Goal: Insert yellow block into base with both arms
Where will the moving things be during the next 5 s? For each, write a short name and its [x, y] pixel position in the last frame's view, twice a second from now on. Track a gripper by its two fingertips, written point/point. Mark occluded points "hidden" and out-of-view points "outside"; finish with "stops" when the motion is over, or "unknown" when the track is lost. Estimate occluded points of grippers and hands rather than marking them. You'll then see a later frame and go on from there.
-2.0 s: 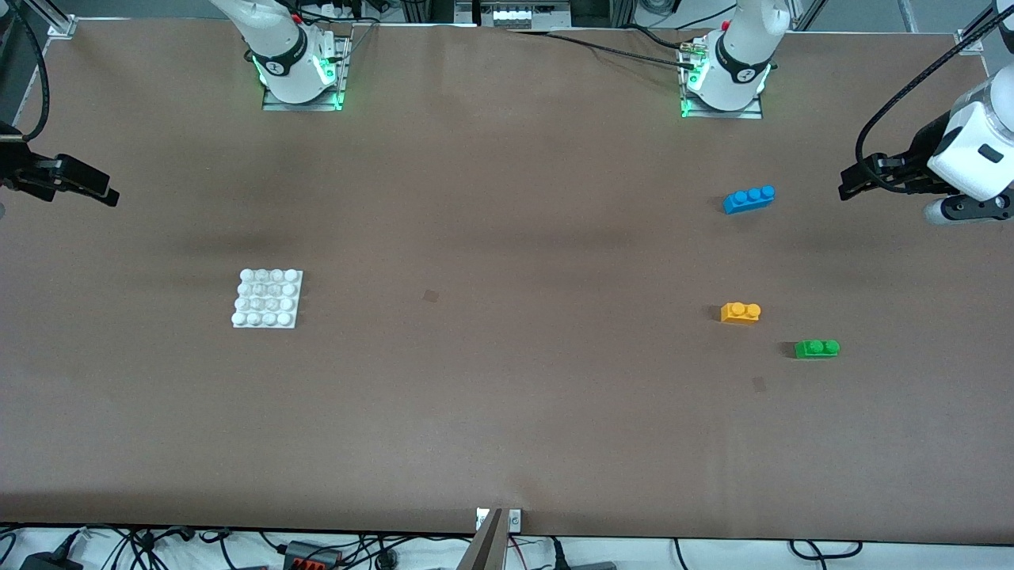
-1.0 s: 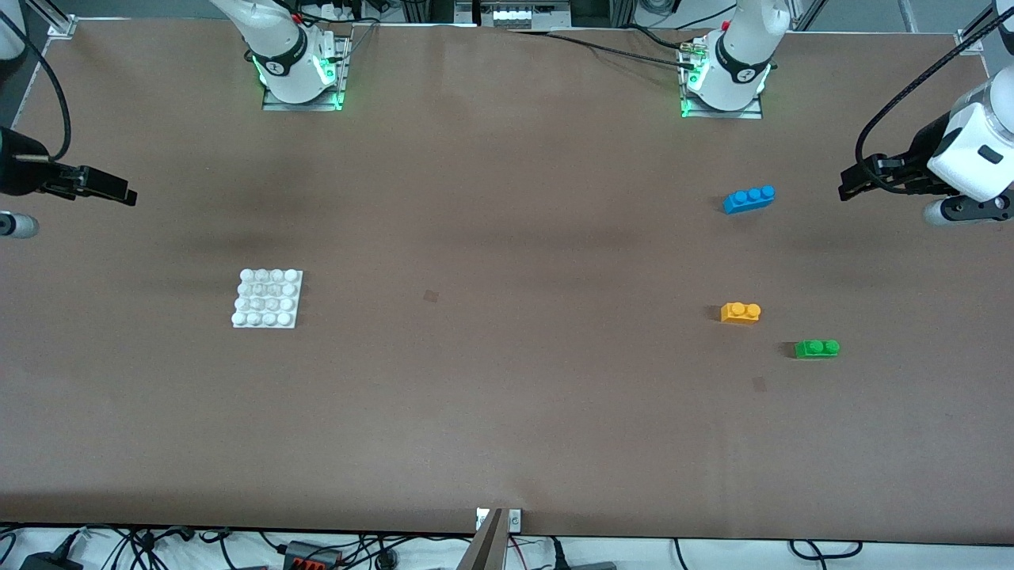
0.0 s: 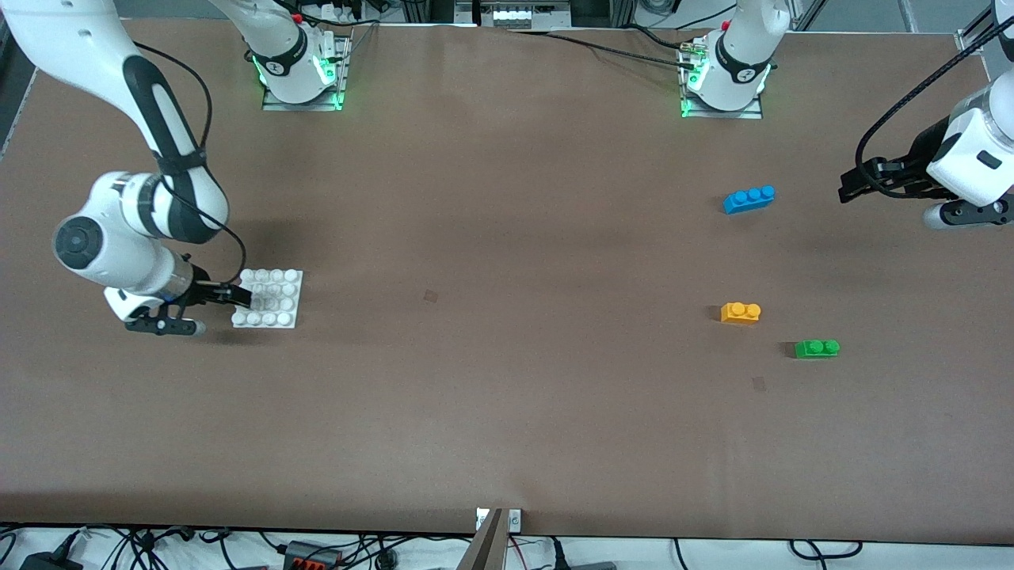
white studded base plate: [268, 298] [268, 298] [268, 298] [268, 298] [268, 298] [283, 296] [326, 292] [385, 290] [446, 288] [498, 286] [512, 282]
robot's left gripper: [843, 197]/[903, 191] [843, 197]/[903, 192] [841, 198]/[900, 192] [821, 219]/[875, 213] [758, 294]/[804, 290] [725, 305]/[772, 308] [740, 291]/[785, 299] [733, 292]/[777, 299] [730, 298]/[773, 305] [728, 302]/[771, 312] [726, 304]/[768, 313]
robot's right gripper: [206, 301]/[247, 304] [223, 305]/[263, 307] [231, 305]/[270, 306] [234, 304]/[273, 304] [235, 304]/[274, 304] [247, 305]/[285, 303] [295, 303]/[331, 297] [352, 303]/[388, 300] [417, 302]/[454, 301] [478, 290]/[515, 289] [492, 287]/[530, 285]

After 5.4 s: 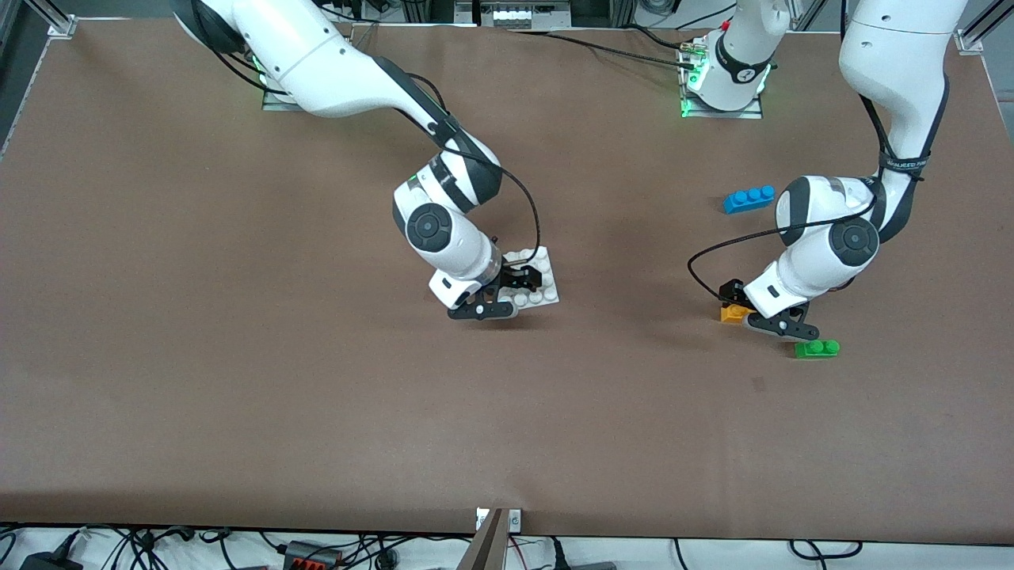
yellow block: [740, 312] [740, 312] [740, 312] [740, 312] [740, 312] [736, 309] [723, 301] [715, 295] hidden hidden hidden
robot's left gripper: [725, 304]/[767, 314] [723, 306]/[764, 315] [722, 306]/[763, 316] [720, 309]/[760, 318] [722, 311]/[756, 318] [723, 312]/[752, 319] [719, 308]/[748, 315] [678, 285]/[707, 291] [590, 264]/[621, 262] [529, 266]/[557, 259] [518, 267]/[546, 258]
robot's right gripper: [492, 290]/[532, 287] [415, 298]/[460, 299] [272, 293]/[323, 293] [124, 252]/[181, 242] [76, 211]/[138, 205] [59, 196]/[122, 193] [56, 200]/[120, 198] [52, 204]/[113, 204] stops

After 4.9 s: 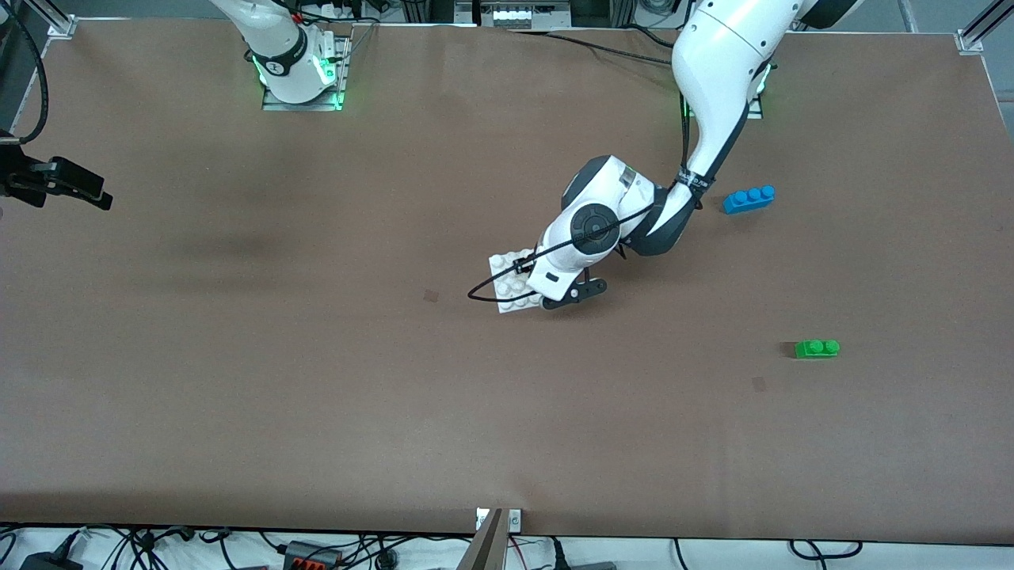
robot's left gripper: [523, 267]/[551, 258] [507, 266]/[536, 260] [507, 271]/[536, 266] [511, 272]/[539, 267] [510, 270]/[539, 265] [510, 269]/[538, 264] [511, 271]/[540, 267] [507, 273]/[546, 268] [514, 276]/[556, 270] [537, 274]/[580, 269] [578, 270]/[625, 269]

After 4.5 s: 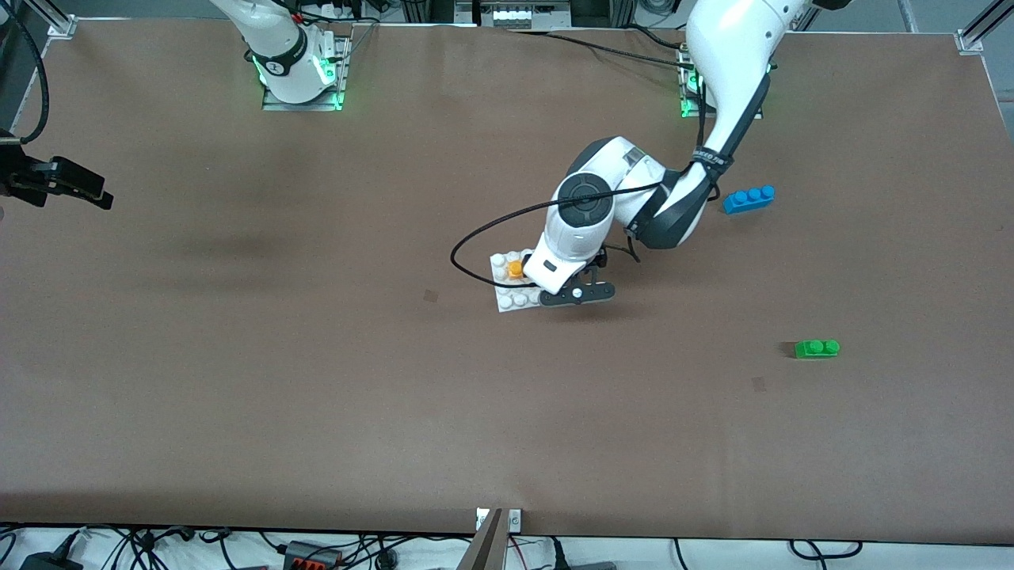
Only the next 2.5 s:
robot's left gripper: [538, 274]/[582, 269] [581, 269]/[629, 269] [638, 266]/[689, 271] [704, 258]/[758, 260] [775, 245]/[833, 241] [824, 217]/[886, 213]

